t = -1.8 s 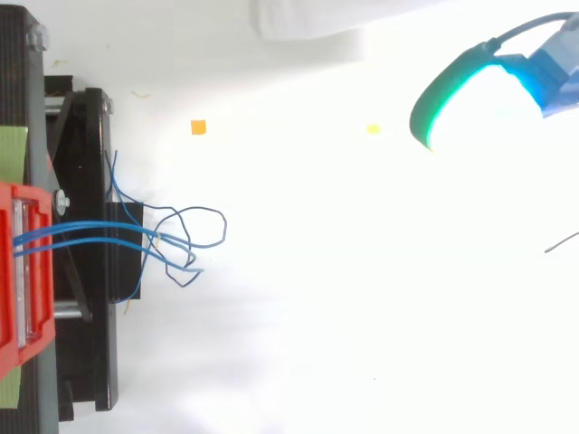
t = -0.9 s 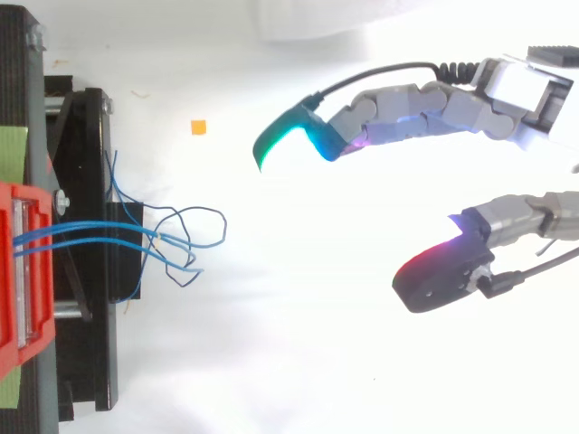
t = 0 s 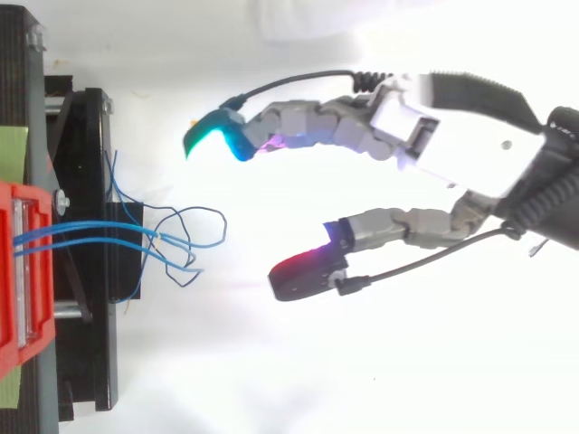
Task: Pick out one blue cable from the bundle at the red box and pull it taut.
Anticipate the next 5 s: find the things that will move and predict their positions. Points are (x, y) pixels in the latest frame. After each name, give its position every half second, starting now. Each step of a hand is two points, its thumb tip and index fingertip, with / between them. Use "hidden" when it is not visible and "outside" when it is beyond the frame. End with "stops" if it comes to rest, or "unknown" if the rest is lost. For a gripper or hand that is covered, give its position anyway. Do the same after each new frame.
blue cable: (163, 231) (163, 231) (163, 231) (163, 233) (166, 238) (169, 244) (173, 249) (176, 248) (179, 247) (184, 245) (183, 233)
blue cable: (138, 230) (138, 230) (138, 230) (138, 231) (141, 236) (144, 241) (148, 245) (152, 245) (157, 244) (162, 242) (158, 232)
blue cable: (134, 246) (134, 246) (134, 246) (134, 247) (136, 254) (139, 260) (141, 265) (142, 268) (144, 271) (145, 272) (136, 262)
robot hand with glowing fingertips: (267, 269)/(196, 168) (215, 285)/(155, 215) (197, 293)/(142, 242) (182, 300)/(132, 265) (178, 301)/(138, 276) (174, 303)/(143, 286) (172, 305)/(149, 295) (175, 311)/(157, 296) (178, 316)/(165, 297) (186, 324)/(175, 295) (190, 298)/(175, 281)

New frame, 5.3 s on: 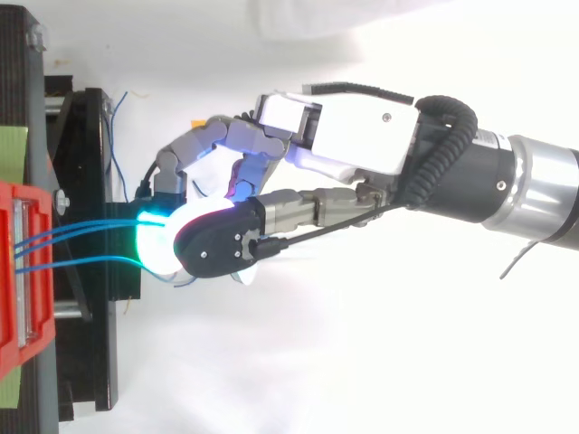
blue cable: (170, 223) (176, 222) (181, 225) (187, 217) (187, 197) (167, 174) (167, 146) (172, 138) (181, 141) (181, 144) (168, 146)
blue cable: (145, 226) (148, 224) (154, 226) (159, 219) (161, 199) (145, 177) (143, 159) (143, 169) (144, 199) (142, 219) (135, 227)
blue cable: (122, 250) (122, 250) (122, 249) (122, 246) (121, 241) (120, 238) (120, 231) (120, 230) (120, 231) (120, 234) (120, 237)
robot hand with glowing fingertips: (170, 246)/(160, 270) (169, 264)/(163, 269) (182, 281)/(175, 273) (188, 251)/(192, 270) (197, 239)/(194, 243) (178, 187)/(173, 222) (172, 170)/(169, 189) (179, 184)/(170, 181) (194, 220)/(174, 189) (198, 223)/(175, 194) (183, 177)/(171, 193)

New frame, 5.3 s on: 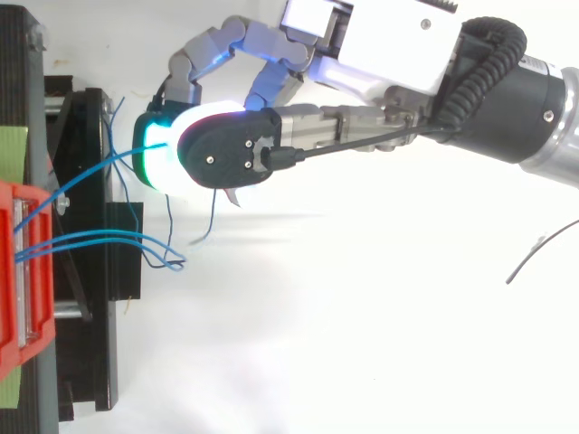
blue cable: (161, 147) (166, 160) (170, 167) (170, 171) (170, 181) (171, 189) (169, 186) (169, 189) (171, 193) (173, 202) (176, 229)
blue cable: (131, 232) (131, 232) (131, 232) (131, 233) (131, 235) (130, 238) (129, 241) (129, 241) (129, 241) (129, 243) (128, 250)
blue cable: (119, 239) (119, 239) (119, 240) (119, 241) (118, 242) (118, 245) (118, 247) (118, 248) (118, 248) (117, 249) (117, 257)
robot hand with glowing fingertips: (174, 150)/(168, 192) (181, 180)/(170, 192) (182, 194)/(168, 197) (174, 170)/(161, 204) (168, 175)/(160, 209) (170, 187)/(160, 212) (170, 184)/(160, 214) (171, 189)/(163, 215) (173, 197)/(166, 216) (175, 208)/(170, 222) (181, 237)/(176, 252)

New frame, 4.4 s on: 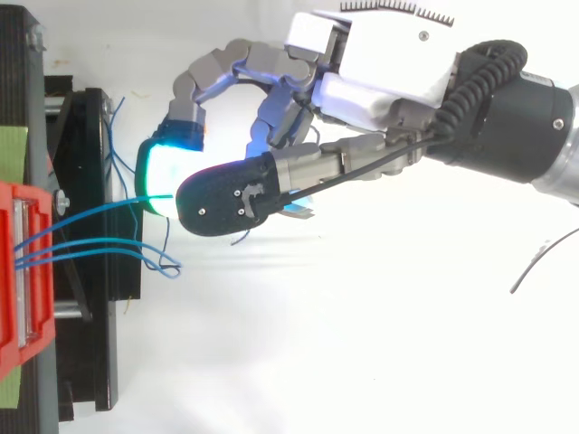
blue cable: (172, 196) (176, 223) (177, 229) (177, 230) (177, 230) (178, 231) (180, 232) (193, 243) (213, 248) (233, 259) (232, 247)
blue cable: (129, 241) (129, 249) (128, 251) (128, 252) (128, 252) (128, 252) (128, 252) (130, 260) (129, 268) (133, 274) (134, 271)
blue cable: (118, 248) (117, 255) (117, 258) (117, 258) (117, 259) (117, 259) (117, 259) (114, 268) (116, 277) (128, 285) (132, 280)
robot hand with glowing fingertips: (174, 203)/(169, 216) (180, 231)/(175, 246) (182, 237)/(178, 254) (184, 238)/(180, 256) (187, 250)/(182, 258) (188, 259)/(183, 259) (189, 261)/(185, 260) (213, 271)/(211, 269) (273, 273)/(268, 271) (319, 275)/(310, 271) (318, 270)/(305, 264)

